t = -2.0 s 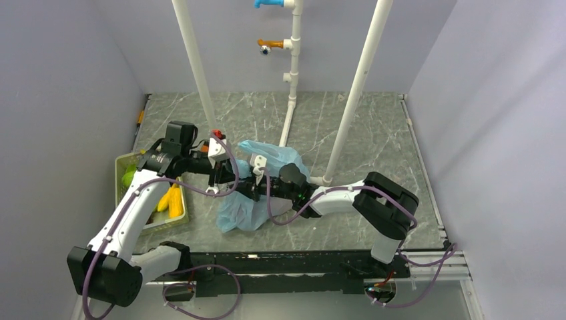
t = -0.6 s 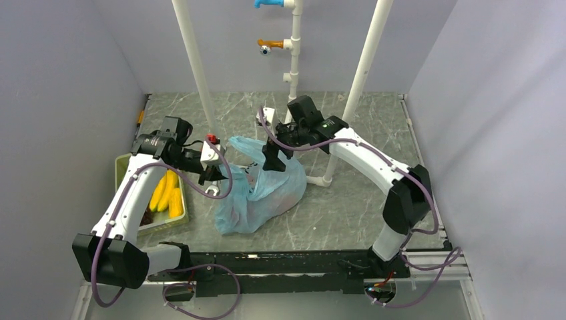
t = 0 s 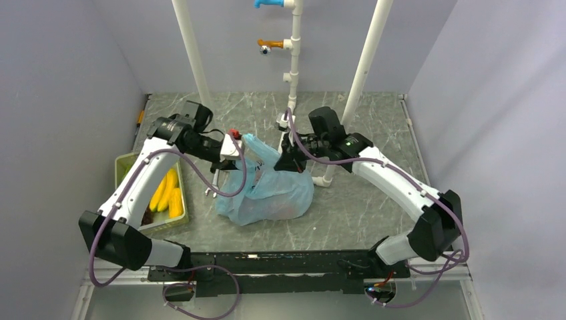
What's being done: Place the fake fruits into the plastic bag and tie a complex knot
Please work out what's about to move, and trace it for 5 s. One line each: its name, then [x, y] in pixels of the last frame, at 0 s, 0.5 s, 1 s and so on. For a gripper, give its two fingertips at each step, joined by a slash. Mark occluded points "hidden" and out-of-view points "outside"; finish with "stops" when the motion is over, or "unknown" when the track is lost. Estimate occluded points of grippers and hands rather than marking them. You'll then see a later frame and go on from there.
robot's left gripper: [248, 169]/[248, 169] [245, 162]/[242, 182] [249, 165]/[248, 180] [257, 178]/[257, 178] [258, 181]/[258, 181] [238, 140]/[242, 171] [250, 128]/[254, 155] [257, 148]/[257, 148] [257, 148]/[257, 148] [251, 144]/[251, 144] [250, 145]/[250, 145]
robot's right gripper: [274, 168]/[274, 168] [276, 175]/[276, 175] [278, 174]/[278, 174] [284, 183]/[288, 172] [285, 171]/[285, 170] [285, 173]/[285, 172] [283, 173]/[284, 173] [275, 172]/[286, 150] [255, 162]/[277, 143] [271, 179]/[277, 173] [269, 184]/[274, 178]

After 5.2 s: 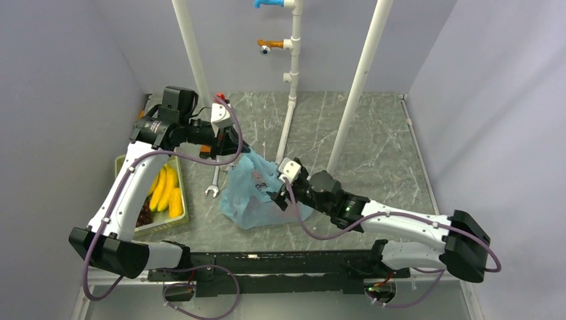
robot's left gripper: [251, 150]/[251, 150] [252, 152]/[252, 152] [251, 147]/[251, 147] [248, 147]/[248, 147] [248, 148]/[248, 148] [247, 154]/[247, 157] [211, 138]/[214, 165] [246, 160]/[240, 187] [259, 158]/[253, 187] [255, 166]/[252, 179] [258, 183]/[258, 183]
robot's right gripper: [267, 191]/[280, 170] [272, 176]/[274, 147] [265, 187]/[263, 176] [269, 190]/[268, 183] [264, 178]/[266, 164] [270, 174]/[270, 174] [272, 175]/[272, 175] [273, 174]/[274, 174] [275, 167]/[275, 167] [275, 169]/[275, 169] [275, 178]/[277, 170]

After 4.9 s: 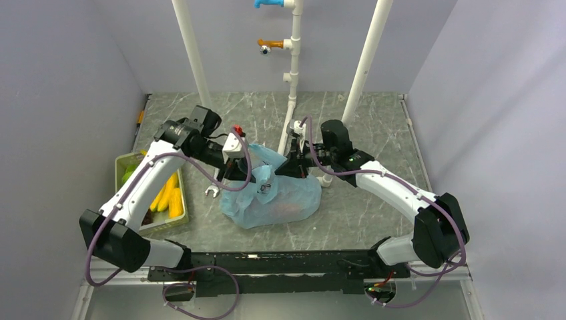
robot's left gripper: [257, 180]/[257, 180] [262, 177]/[262, 177] [263, 174]/[263, 174] [262, 173]/[262, 173] [230, 143]/[237, 165] [236, 141]/[240, 163] [245, 150]/[245, 158] [245, 154]/[245, 154] [246, 148]/[246, 148] [270, 203]/[270, 203] [262, 190]/[262, 190]
robot's right gripper: [275, 172]/[275, 170] [276, 189]/[278, 170] [267, 177]/[271, 160] [262, 172]/[266, 160] [268, 170]/[268, 170] [269, 175]/[269, 175] [272, 179]/[272, 178] [273, 180]/[273, 180] [277, 185]/[277, 184] [273, 180]/[273, 179] [274, 180]/[274, 179]

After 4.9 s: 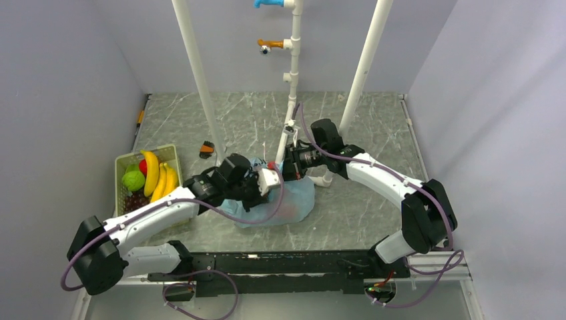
light blue plastic bag: [267, 194] [271, 195] [274, 196] [276, 196] [277, 198] [272, 200] [265, 203] stops
robot's left gripper: [268, 200]/[268, 200] [261, 181]/[261, 181] [268, 177]/[268, 177] [267, 186]/[267, 186] [269, 189]/[269, 189] [279, 184]/[279, 184] [277, 189]/[277, 189] [279, 189]/[279, 189] [277, 190]/[277, 190] [279, 195]/[279, 195] [279, 195]/[279, 195]
robot's right gripper: [273, 180]/[273, 180] [274, 182]/[274, 182] [268, 193]/[268, 193] [291, 178]/[295, 164] [289, 182]/[291, 180] [269, 198]/[274, 184] [253, 195]/[259, 178] [255, 193]/[261, 175] [282, 192]/[285, 182] [272, 185]/[274, 181] [282, 189]/[285, 179]

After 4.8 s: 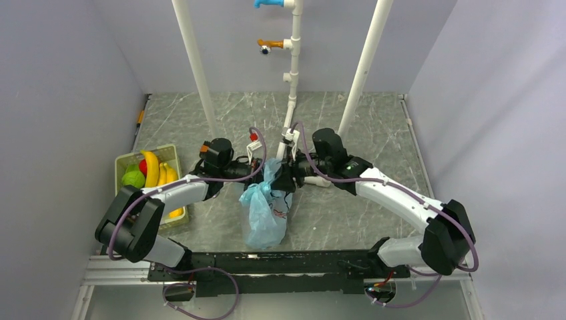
light blue plastic bag: [267, 207] [268, 205] [268, 205] [269, 205] [272, 205] [272, 204] [272, 203] [272, 200] [271, 199] stops
robot's left gripper: [279, 195]/[279, 195] [279, 194]/[279, 194] [281, 192]/[281, 192] [281, 193]/[281, 193] [255, 172]/[258, 181] [249, 191]/[249, 215] [258, 189]/[259, 190] [238, 178]/[238, 178] [234, 188]/[234, 188] [233, 187]/[233, 187] [229, 185]/[229, 185]
robot's right gripper: [269, 187]/[273, 178] [289, 195]/[291, 187] [277, 194]/[279, 186] [276, 188]/[276, 187] [277, 187]/[277, 187] [277, 186]/[278, 186] [279, 187]/[279, 187] [298, 182]/[298, 182] [310, 191]/[310, 189] [299, 198]/[301, 185] [306, 189]/[306, 189]

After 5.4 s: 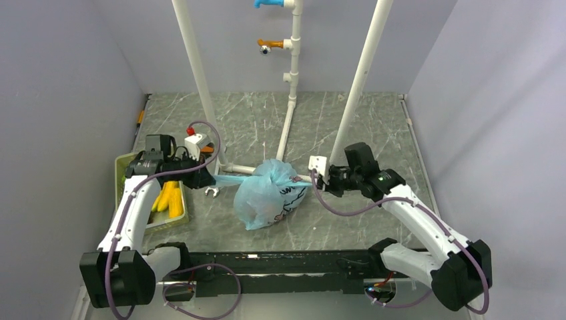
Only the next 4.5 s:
light blue plastic bag: [270, 194] [271, 198] [271, 205] [273, 204] [275, 205] [276, 205] [278, 203] [279, 196] [279, 205] [279, 206]
robot's left gripper: [213, 181]/[213, 181] [213, 193]/[213, 193] [213, 202]/[213, 202] [214, 188]/[220, 205] [228, 209]/[228, 209] [223, 206]/[223, 206] [222, 204]/[222, 204] [222, 183]/[222, 183] [218, 194]/[222, 208] [206, 163]/[220, 182]
robot's right gripper: [319, 187]/[319, 187] [326, 196]/[326, 196] [328, 205]/[328, 205] [329, 216]/[329, 193] [322, 206]/[322, 206] [331, 205]/[331, 205] [333, 205]/[333, 205] [334, 186]/[334, 186] [335, 209]/[337, 193] [335, 195]/[350, 172]

